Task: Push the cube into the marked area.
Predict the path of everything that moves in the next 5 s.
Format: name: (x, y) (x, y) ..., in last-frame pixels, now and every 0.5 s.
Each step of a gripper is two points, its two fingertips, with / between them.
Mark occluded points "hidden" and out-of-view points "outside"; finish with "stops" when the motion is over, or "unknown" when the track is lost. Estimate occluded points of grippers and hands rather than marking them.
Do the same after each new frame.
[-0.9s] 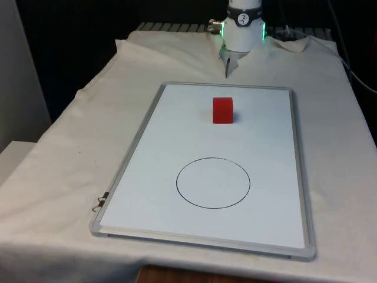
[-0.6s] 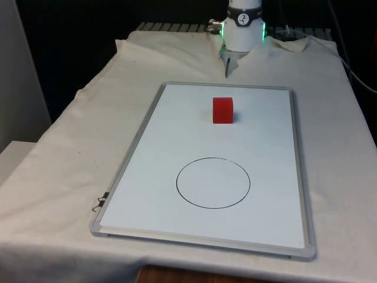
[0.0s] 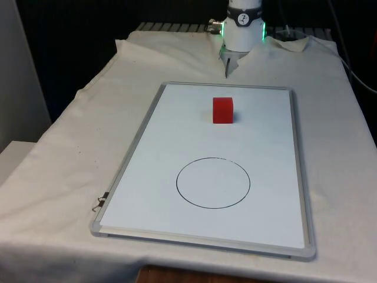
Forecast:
red cube: (223, 110) (223, 110) (223, 110) (223, 110) (223, 110) (223, 110) (223, 110) (223, 110) (223, 111) (221, 116) (219, 128)
black robot gripper: outside outside (230, 23)/(233, 23) (226, 44)/(229, 44) (223, 64)/(226, 64) (221, 81)/(224, 81) (224, 92)/(227, 92) (227, 101)/(229, 101) (225, 106)/(228, 106) (223, 111)/(226, 111) (219, 123)/(222, 123)

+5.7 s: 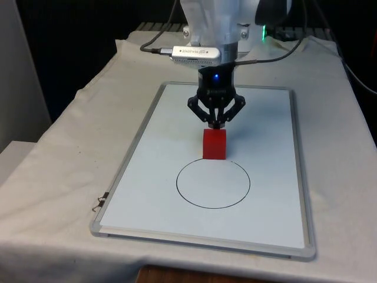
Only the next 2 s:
red cube: (214, 144) (213, 155) (211, 166) (211, 171) (211, 171)
black robot gripper: (215, 140)/(218, 140) (213, 148)/(216, 148) (211, 156)/(215, 156) (211, 141)/(215, 141) (213, 110)/(217, 110)

